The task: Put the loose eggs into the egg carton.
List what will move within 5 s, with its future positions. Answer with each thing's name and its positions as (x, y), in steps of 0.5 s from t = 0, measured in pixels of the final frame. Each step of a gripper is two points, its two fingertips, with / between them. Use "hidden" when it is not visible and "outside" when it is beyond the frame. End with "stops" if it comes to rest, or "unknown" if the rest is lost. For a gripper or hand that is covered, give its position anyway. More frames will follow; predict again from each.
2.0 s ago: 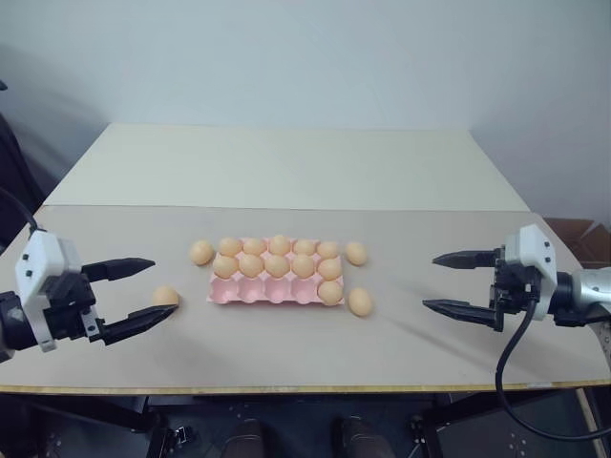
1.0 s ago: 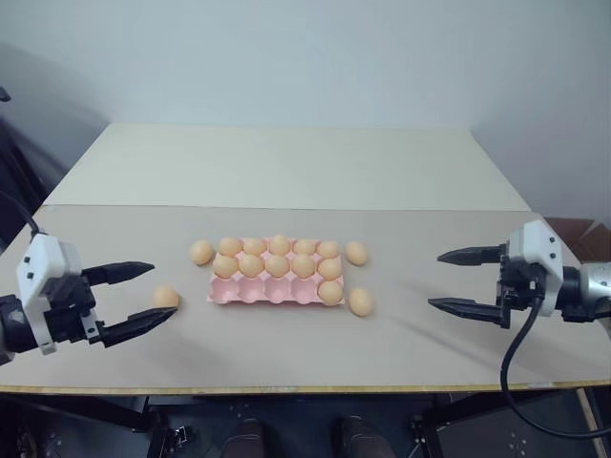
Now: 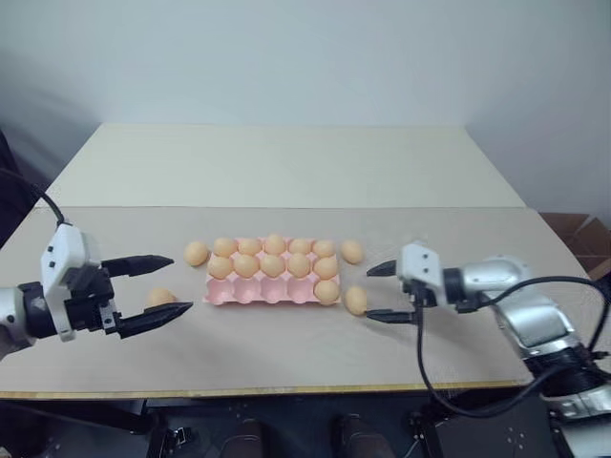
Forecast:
brown egg: (356, 301) (357, 301) (307, 273) (298, 284) (299, 288) (298, 288) (298, 288) (298, 288) (294, 288) hidden (297, 288)
brown egg: (352, 252) (352, 252) hidden hidden (349, 252) (349, 252) (349, 252) (354, 240) (288, 249) (272, 279) (268, 287)
left gripper: (175, 260)/(194, 303) (175, 260)/(194, 302) (173, 256)/(193, 298) (171, 252)/(192, 295) (166, 253)/(185, 294) (164, 261)/(182, 302) (167, 260)/(185, 302) (159, 262)/(180, 306) (159, 257)/(180, 301) (159, 260)/(178, 303) (153, 262)/(172, 304)
right gripper: (366, 274)/(363, 314) (346, 287)/(344, 313) (295, 258)/(292, 286) (302, 240)/(293, 278) (399, 246)/(389, 288) (413, 248)/(399, 288) (357, 236)/(345, 267) (358, 232)/(344, 250) (291, 235)/(279, 260) (274, 249)/(263, 288) (336, 245)/(325, 289)

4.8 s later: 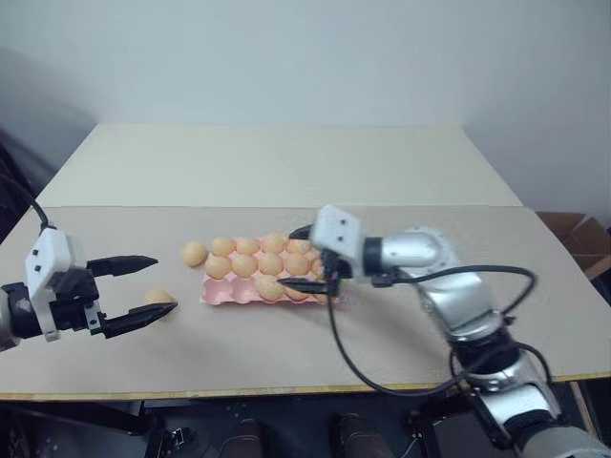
brown egg: (158, 302) (154, 304) (157, 302) (160, 301) (194, 263) (240, 264) (246, 284) stops
left gripper: (158, 260)/(178, 303) (144, 265)/(164, 305) (156, 276)/(179, 303) (167, 287)/(193, 302) (204, 249)/(222, 266) (255, 251)/(267, 270) (241, 235)/(259, 265) (150, 260)/(176, 293) (117, 269)/(148, 296) (154, 248)/(185, 266) (182, 239)/(208, 251)
right gripper: (288, 237)/(276, 281) (408, 259)/(399, 302) (409, 261)/(401, 306) (411, 263)/(404, 310) (414, 258)/(406, 304) (417, 257)/(406, 303) (419, 254)/(406, 300) (419, 254)/(408, 298) (419, 254)/(409, 298) (420, 251)/(411, 297) (422, 250)/(412, 297)

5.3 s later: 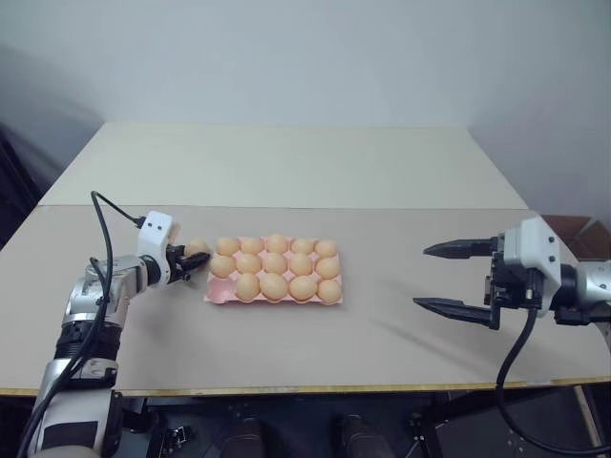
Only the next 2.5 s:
brown egg: (197, 251) (192, 235) (221, 282) stops
left gripper: (189, 245)/(210, 255) (190, 228)/(207, 241) (222, 267)/(234, 290) (180, 243)/(200, 276) (144, 256)/(167, 296) (133, 266)/(160, 306)

